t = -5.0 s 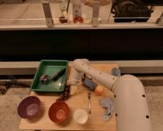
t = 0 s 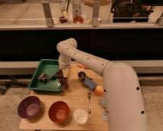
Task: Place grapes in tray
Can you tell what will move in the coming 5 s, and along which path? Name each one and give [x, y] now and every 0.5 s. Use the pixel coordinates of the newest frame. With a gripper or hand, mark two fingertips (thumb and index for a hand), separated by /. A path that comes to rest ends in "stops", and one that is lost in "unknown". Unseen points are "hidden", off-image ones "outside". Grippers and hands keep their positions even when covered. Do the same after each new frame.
bunch of dark red grapes: [62, 80] [63, 80] [63, 79] [63, 78] [63, 77] [63, 76] [64, 72] [65, 69] [61, 68] [57, 68] [53, 71]
robot's right gripper: [62, 72]/[61, 71] [62, 72]/[61, 71] [62, 72]/[61, 71] [61, 73]/[60, 71] [61, 73]/[60, 71] [64, 70]/[64, 69] [64, 67]/[64, 66] [67, 63]/[66, 62] [63, 61]/[62, 60] [57, 61]/[56, 60] [53, 64]/[52, 64]

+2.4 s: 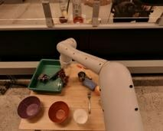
bunch of dark red grapes: [63, 77] [64, 73] [66, 69] [62, 68] [58, 67] [54, 70] [54, 71] [54, 72] [54, 72] stops
robot's right gripper: [64, 71]/[63, 70] [64, 67]/[64, 67] [66, 63]/[66, 62] [64, 61]/[64, 60] [57, 61]/[57, 61] [54, 64]/[53, 63] [50, 65]/[50, 64] [49, 63]/[48, 62] [51, 65]/[44, 58] [51, 69]/[41, 56] [51, 69]/[40, 55]

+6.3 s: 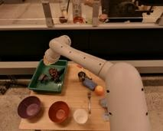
human hand: [103, 20]/[100, 21] [103, 21]/[100, 22] [103, 21]/[100, 22] [103, 21]/[101, 22] outside outside [114, 11]/[112, 14] [111, 12]/[109, 14] [110, 11]/[107, 13] [108, 9]/[106, 11] [110, 10]/[108, 13]

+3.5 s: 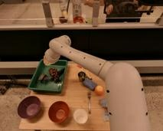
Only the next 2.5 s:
human hand: [111, 12]/[109, 14] [110, 11]/[107, 13] [108, 9]/[106, 11] [110, 10]/[108, 13] [113, 12]/[111, 14] [114, 12]/[112, 14]

